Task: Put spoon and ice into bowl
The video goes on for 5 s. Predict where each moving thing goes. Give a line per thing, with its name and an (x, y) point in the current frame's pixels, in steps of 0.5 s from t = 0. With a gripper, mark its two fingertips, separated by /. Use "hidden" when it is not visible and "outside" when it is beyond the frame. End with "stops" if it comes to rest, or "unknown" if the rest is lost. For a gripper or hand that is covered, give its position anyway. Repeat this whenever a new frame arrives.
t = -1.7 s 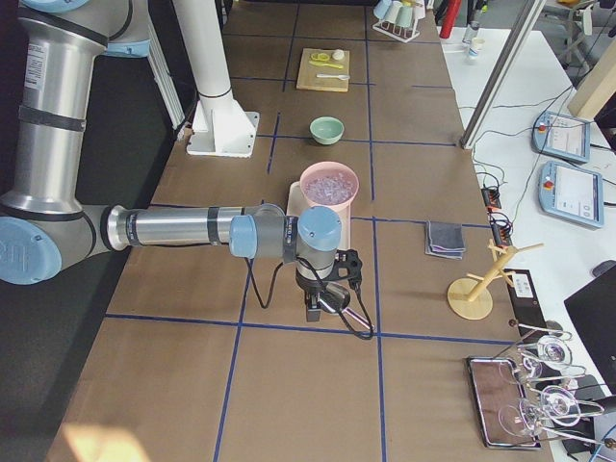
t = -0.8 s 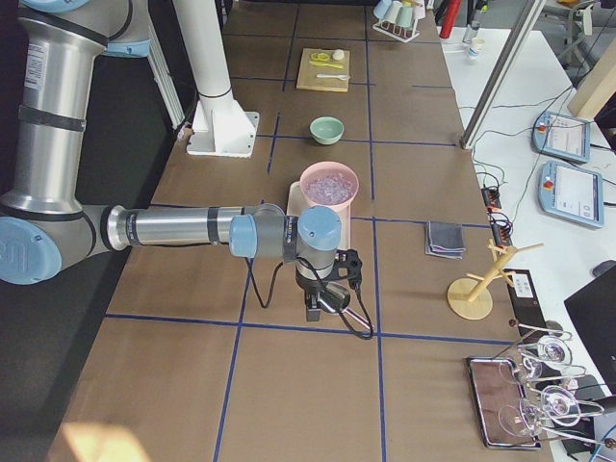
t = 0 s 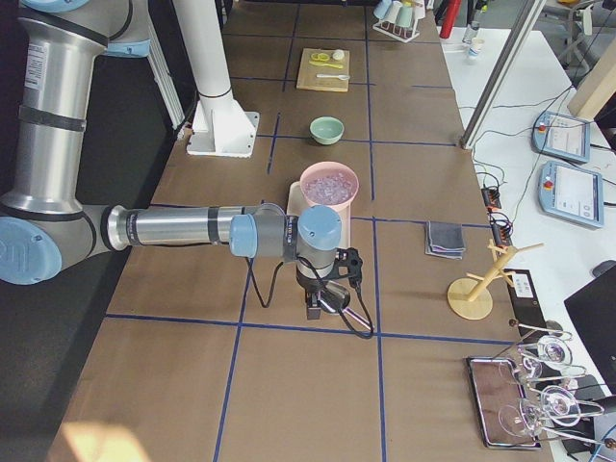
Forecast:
white plastic spoon: (334, 77) (334, 77) (334, 77) (334, 77) (334, 77) (334, 77) (334, 77) (334, 78) (334, 80) (335, 83) (332, 90)
robot's left gripper: (352, 2)/(345, 8) (344, 27)/(339, 34) (336, 50)/(333, 60) (336, 63)/(333, 73) (339, 69)/(336, 78) (339, 72)/(336, 79) (337, 75)/(335, 81) (336, 77)/(334, 80) (335, 77)/(334, 79) (339, 78)/(338, 79) (330, 94)/(328, 95)

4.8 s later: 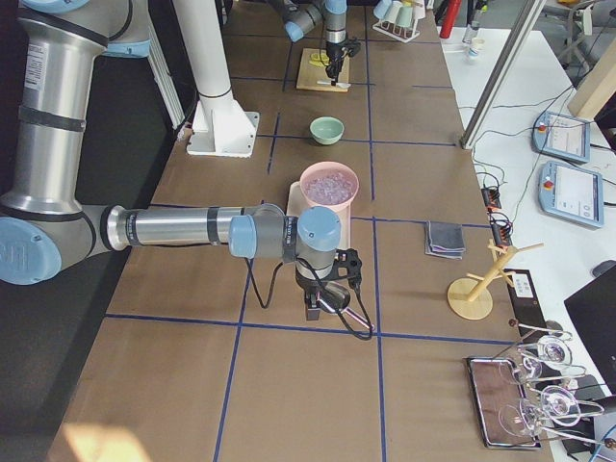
white plastic spoon: (335, 84) (329, 97) (323, 110) (321, 120) (321, 124) (321, 125) (321, 125) (321, 125) (321, 125) hidden hidden
robot's left gripper: (337, 85)/(335, 86) (325, 100)/(323, 101) (325, 113)/(323, 115) (327, 121)/(324, 123) (334, 113)/(323, 122) (345, 85)/(333, 95) (360, 43)/(350, 51) (354, 3)/(351, 12) outside outside outside
robot's right gripper: (308, 282)/(310, 314) (308, 282)/(310, 314) (307, 282)/(310, 315) (307, 283)/(309, 315) (307, 282)/(310, 314) (311, 275)/(315, 308) (315, 264)/(320, 296) (323, 250)/(330, 281) (338, 230)/(346, 259) (349, 195)/(355, 221) (342, 174)/(345, 196)

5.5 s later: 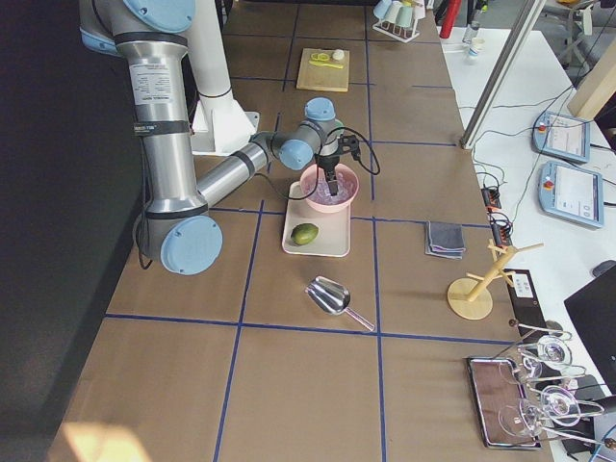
clear ice cube: (332, 195) (332, 195) (332, 195) (332, 195) (333, 190) (334, 177) (332, 151) (330, 124) (329, 129) (328, 134) hidden
robot's right gripper: (329, 176)/(334, 195) (323, 181)/(328, 194) (326, 185)/(331, 196) (327, 190)/(332, 199) (329, 190)/(331, 194) (332, 171)/(334, 176) (336, 135)/(336, 139) (332, 121)/(331, 125) (329, 125)/(327, 128) (329, 119)/(322, 131) (336, 114)/(328, 128)

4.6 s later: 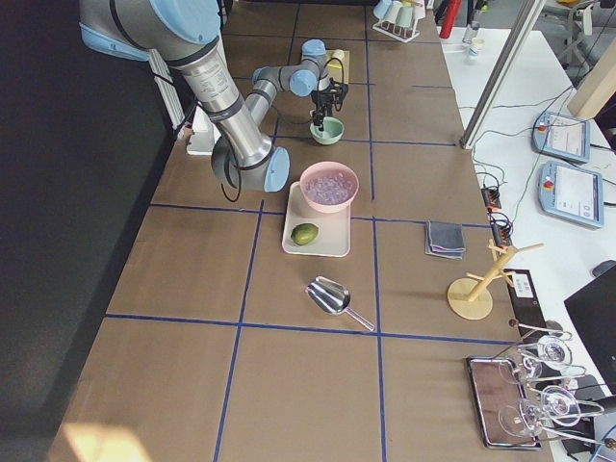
robot's right gripper: (330, 117)/(322, 131) (341, 115)/(334, 129) (373, 131)/(370, 147) (402, 170)/(407, 191) (396, 233)/(408, 260) (356, 296)/(364, 331) (332, 302)/(335, 337) stops

